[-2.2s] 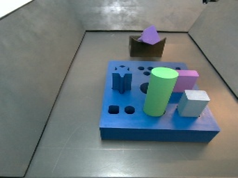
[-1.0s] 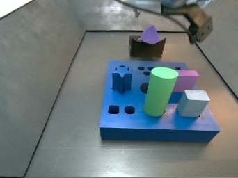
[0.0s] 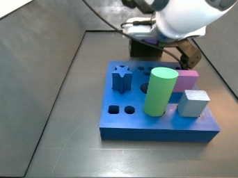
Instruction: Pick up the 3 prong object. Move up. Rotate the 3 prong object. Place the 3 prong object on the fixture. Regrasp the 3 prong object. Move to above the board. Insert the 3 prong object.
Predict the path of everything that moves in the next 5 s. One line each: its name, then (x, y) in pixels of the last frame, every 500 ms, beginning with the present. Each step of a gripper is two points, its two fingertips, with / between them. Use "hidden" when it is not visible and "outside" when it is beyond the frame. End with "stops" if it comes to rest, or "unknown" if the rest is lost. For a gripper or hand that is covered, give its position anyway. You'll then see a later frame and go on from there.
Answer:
purple 3 prong object: (149, 36) (154, 19) (158, 3) hidden hidden hidden hidden hidden hidden hidden (117, 0)
gripper: (154, 41)/(144, 42) (160, 23)/(149, 23) (166, 5)/(155, 6) outside outside outside outside outside outside outside outside

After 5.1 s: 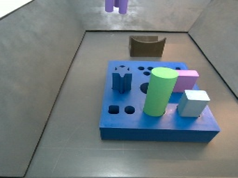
purple 3 prong object: (117, 0) (124, 0) (131, 0) (137, 1) (140, 3) (142, 5) (145, 12) (144, 17) (144, 23) (144, 28) (145, 34)
gripper: outside outside outside outside outside outside outside (151, 1)/(139, 0) (149, 9)/(138, 8) (149, 20)/(138, 18) (150, 27)/(139, 25)

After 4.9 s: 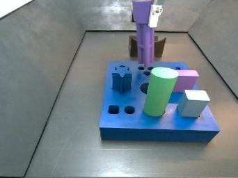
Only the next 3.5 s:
purple 3 prong object: (145, 33) (147, 38) (145, 41) (144, 44) (144, 47) (145, 48) (145, 51) (145, 54)
gripper: (149, 27)/(139, 24) (152, 32)/(141, 29) (150, 35)/(140, 33) (147, 41)/(138, 39) (148, 42)/(138, 39) (150, 44)/(141, 41) (146, 49)/(137, 44) (150, 53)/(140, 48)

